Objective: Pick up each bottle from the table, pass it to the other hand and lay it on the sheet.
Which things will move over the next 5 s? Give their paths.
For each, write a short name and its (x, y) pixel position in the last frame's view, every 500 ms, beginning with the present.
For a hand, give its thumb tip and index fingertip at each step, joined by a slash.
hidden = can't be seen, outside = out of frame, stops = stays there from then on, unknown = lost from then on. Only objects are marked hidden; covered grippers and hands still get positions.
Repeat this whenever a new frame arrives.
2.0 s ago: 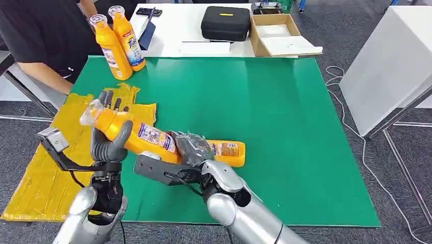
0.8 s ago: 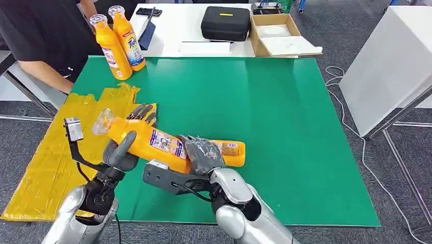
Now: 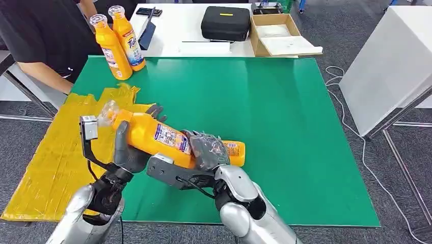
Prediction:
orange detergent bottle: (155, 138) (156, 138) (156, 137) (155, 137) (153, 137) (133, 128) (99, 114) (66, 99) (83, 107) (91, 131) (90, 142)
left robot hand: (125, 122)/(155, 105) (150, 135)/(157, 106) (162, 144)/(158, 106) (160, 142)/(157, 109) (157, 140)/(157, 111) (141, 133)/(135, 104) (114, 123)/(99, 90) (88, 113)/(63, 75) (99, 127)/(97, 88) (112, 143)/(112, 117) (110, 138)/(110, 115)
right robot hand: (188, 168)/(184, 132) (189, 166)/(185, 133) (189, 166)/(184, 134) (188, 166)/(183, 134) (186, 165)/(182, 134) (206, 155)/(206, 123) (239, 138)/(248, 105) (272, 122)/(289, 86) (268, 121)/(281, 86) (258, 121)/(267, 87) (248, 127)/(257, 96)

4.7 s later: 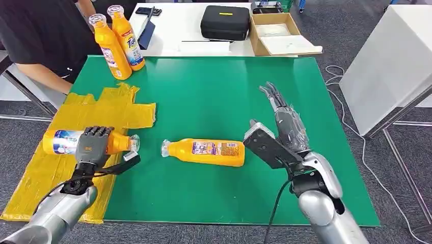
orange detergent bottle: (89, 142) (90, 142) (91, 141) (93, 120) (97, 86) (100, 51) (102, 37) stops
orange detergent bottle: (205, 152) (205, 152) (205, 152) (204, 151) (204, 150) (204, 149) (206, 149) (210, 150) (213, 144) (215, 114) (217, 84)
left robot hand: (111, 151)/(111, 129) (109, 130)/(109, 107) (107, 108)/(107, 84) (107, 97)/(107, 73) (107, 93)/(108, 68) (108, 89)/(109, 64) (107, 87)/(108, 62) (105, 87)/(105, 62) (105, 88)/(105, 65) (113, 98)/(117, 77) (121, 108)/(130, 88)
right robot hand: (253, 121)/(261, 88) (244, 130)/(254, 101) (235, 139)/(248, 115) (227, 146)/(238, 122) (220, 152)/(226, 126) (214, 158)/(213, 130) (215, 160)/(213, 133) (220, 160)/(221, 136) (226, 155)/(229, 134) (233, 130)/(236, 107) (239, 105)/(243, 80)
human hand on the left: outside outside (74, 144)/(67, 151) (79, 124)/(76, 131) (89, 92)/(90, 99) (98, 59)/(105, 66) outside outside outside outside outside

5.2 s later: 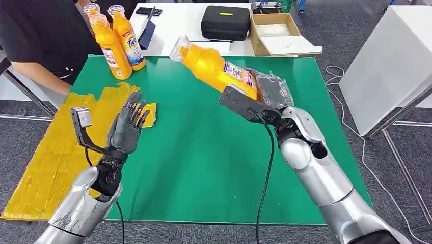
orange detergent bottle: (218, 71) (198, 84) (155, 108) (139, 110) (124, 113) (122, 121) (121, 130) (116, 135) (105, 135) (102, 123) (112, 96)
left robot hand: (124, 112)/(136, 93) (130, 116)/(134, 95) (146, 121)/(134, 103) (142, 118)/(128, 95) (137, 114)/(123, 86) (133, 120)/(124, 94) (130, 127)/(125, 102) (121, 130)/(119, 107) (104, 127)/(101, 108) (102, 121)/(99, 98) (124, 110)/(122, 74)
right robot hand: (242, 95)/(246, 69) (223, 109)/(228, 79) (184, 133)/(188, 98) (170, 136)/(175, 101) (157, 140)/(162, 104) (156, 149)/(160, 112) (155, 158)/(158, 119) (172, 153)/(178, 114) (216, 127)/(231, 91) (247, 112)/(266, 77) (257, 113)/(271, 78)

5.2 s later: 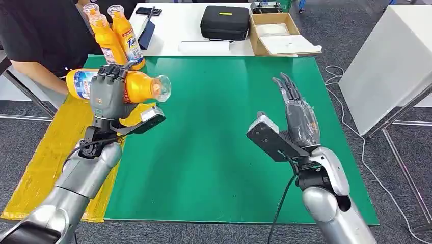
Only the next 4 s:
orange detergent bottle: (116, 86) (115, 110) (112, 121) (122, 128) (128, 139) (131, 154) (119, 158) (57, 131) (10, 65)
left robot hand: (132, 105)/(131, 64) (133, 123)/(136, 93) (130, 133)/(131, 104) (141, 135)/(135, 102) (138, 117)/(135, 89) (125, 96)/(134, 71) (123, 88)/(137, 62) stops
right robot hand: (261, 114)/(273, 79) (253, 129)/(266, 89) (253, 138)/(265, 96) (254, 135)/(267, 94) (273, 129)/(277, 81) (271, 114)/(268, 70) (261, 104)/(259, 66) (261, 106)/(260, 68) (259, 107)/(258, 69)
human hand on the left: outside outside outside outside (52, 113)/(43, 124) (83, 136)/(75, 152) (91, 153)/(80, 169) (45, 115)/(38, 136) (20, 59)/(41, 82)

